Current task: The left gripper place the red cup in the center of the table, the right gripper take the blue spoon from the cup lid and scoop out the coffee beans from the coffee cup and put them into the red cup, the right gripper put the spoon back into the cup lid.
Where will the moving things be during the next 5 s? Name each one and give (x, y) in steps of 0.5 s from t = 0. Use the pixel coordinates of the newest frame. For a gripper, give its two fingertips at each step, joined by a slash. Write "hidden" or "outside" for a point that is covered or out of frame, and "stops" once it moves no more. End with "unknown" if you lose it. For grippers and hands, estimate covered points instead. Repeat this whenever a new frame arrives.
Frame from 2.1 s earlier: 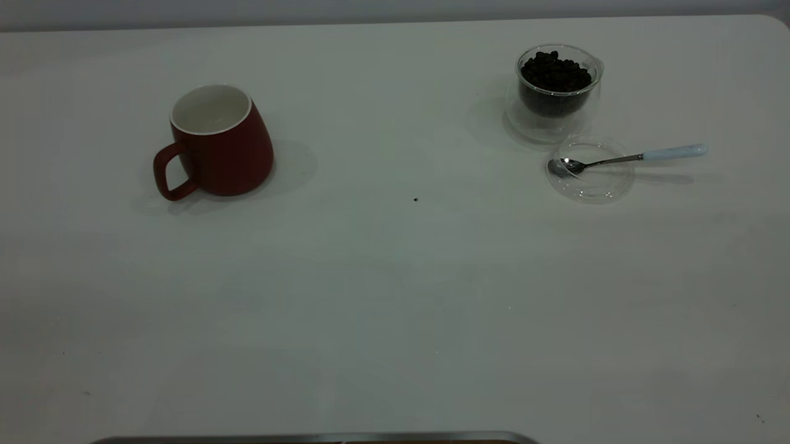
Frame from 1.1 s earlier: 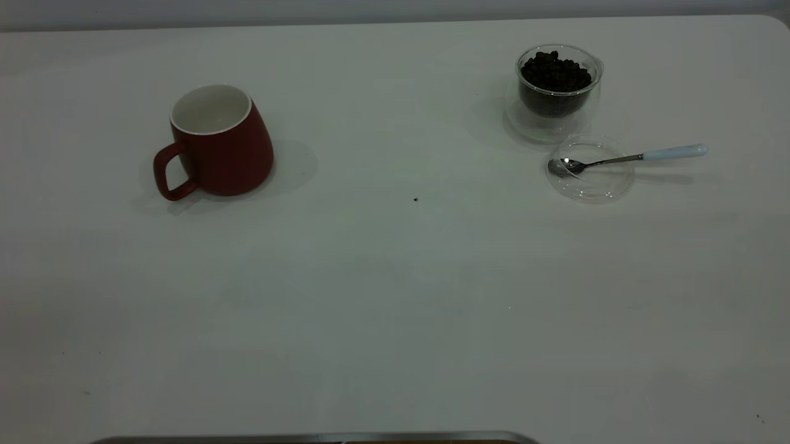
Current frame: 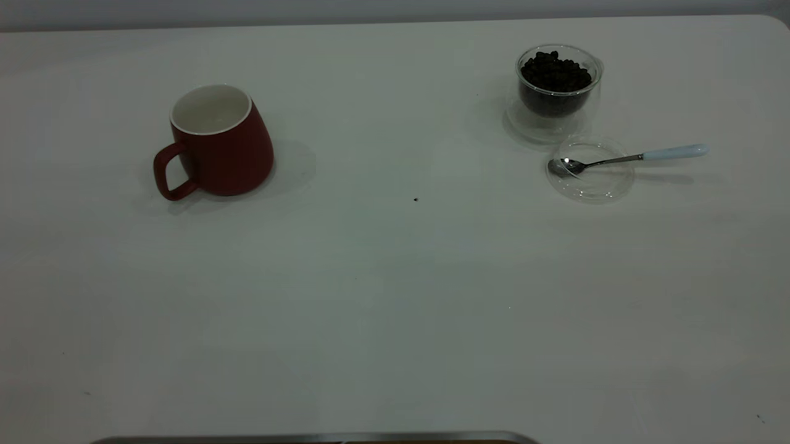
red mug: (217, 142) (217, 142) (217, 142) (217, 142) (217, 142) (217, 142) (217, 142) (217, 142) (217, 142) (245, 143) (285, 146)
robot's left gripper: outside outside outside outside/(21, 51) outside/(32, 31) outside (114, 57)/(125, 85) (136, 79)/(138, 112) (161, 111)/(155, 147) (173, 118)/(162, 155) (230, 121)/(217, 159)

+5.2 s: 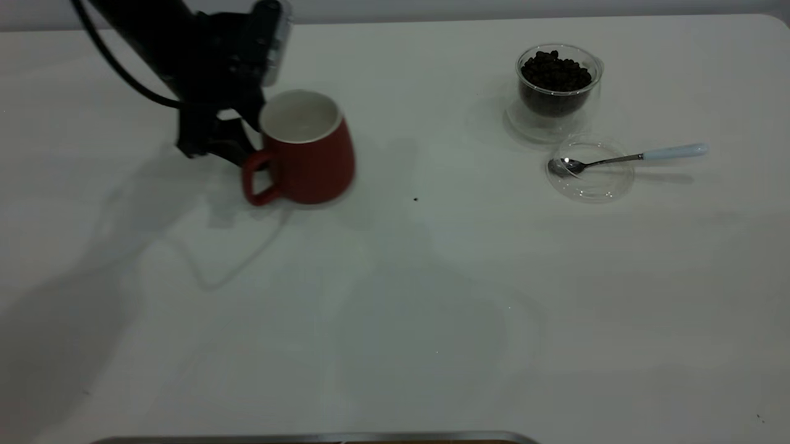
red mug: (301, 147) (330, 148) stops
robot's left gripper: (260, 127)/(248, 165) (290, 137)/(284, 170) (226, 101)/(220, 131) outside outside outside outside outside outside stops

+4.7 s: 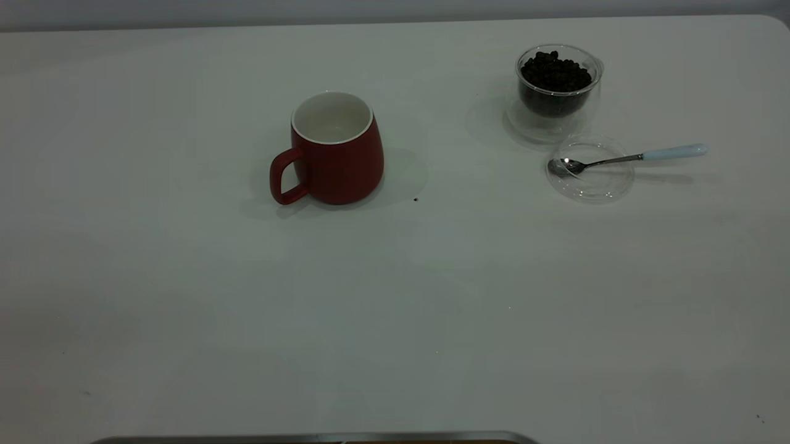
robot's right gripper: outside outside outside (688, 62)/(743, 85) (727, 91)/(768, 120) (726, 98)/(755, 126) (713, 125)/(738, 153) (702, 118)/(724, 149) (690, 129)/(710, 161) (671, 138)/(690, 170) (639, 144)/(657, 176)

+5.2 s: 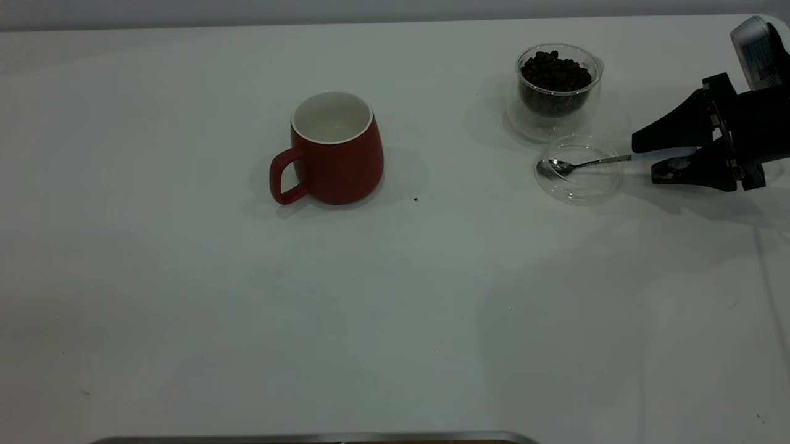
blue-handled spoon: (616, 160) (616, 159) (614, 159) (612, 157) (609, 156) (630, 129) (642, 49) (639, 11) (636, 37) (631, 49) (634, 50)
glass cup of coffee beans: (555, 92) (555, 92) (555, 92) (555, 92) (555, 92) (555, 92) (555, 92) (561, 90) (571, 86) stops
robot's right gripper: (639, 143)/(657, 175) (644, 141)/(661, 173) (649, 133)/(664, 166) (651, 140)/(662, 162) (653, 145)/(656, 151) (679, 129)/(682, 135) outside/(721, 1) outside (679, 15)/(685, 21) (667, 37)/(673, 43) (676, 31)/(681, 38)

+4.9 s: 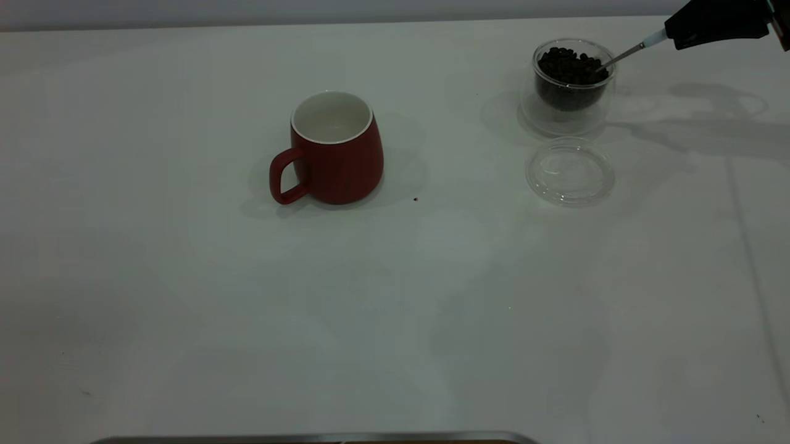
blue-handled spoon: (633, 51) (638, 45) (637, 28) (623, 13) (590, 3) (498, 12) (423, 34) (380, 51) (384, 52) (388, 53) (437, 12)
robot's right gripper: (676, 32)/(681, 39) (683, 24)/(687, 32) (691, 13)/(694, 21) outside/(686, 5) outside outside/(555, 2) (475, 11)/(479, 19) (437, 26)/(442, 34) (441, 46)/(445, 50) (433, 34)/(437, 35) outside

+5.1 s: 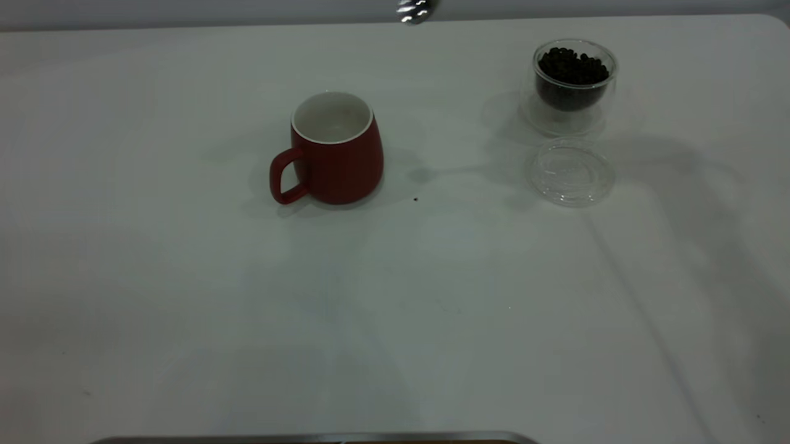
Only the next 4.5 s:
blue-handled spoon: (452, 0) (556, 57) (612, 112) (608, 134) (582, 155) (571, 164) (573, 168) (574, 173) stops
clear round cup lid: (570, 171) (570, 171) (570, 171) (561, 173) (546, 174) (539, 175) stops
robot's right gripper: outside (635, 25)/(643, 29) (667, 92)/(674, 98) (656, 124)/(663, 131) (620, 143)/(625, 151) (616, 157)/(620, 165) (617, 160)/(625, 174) (615, 160)/(629, 181) (611, 158)/(634, 190) (611, 160)/(636, 197)

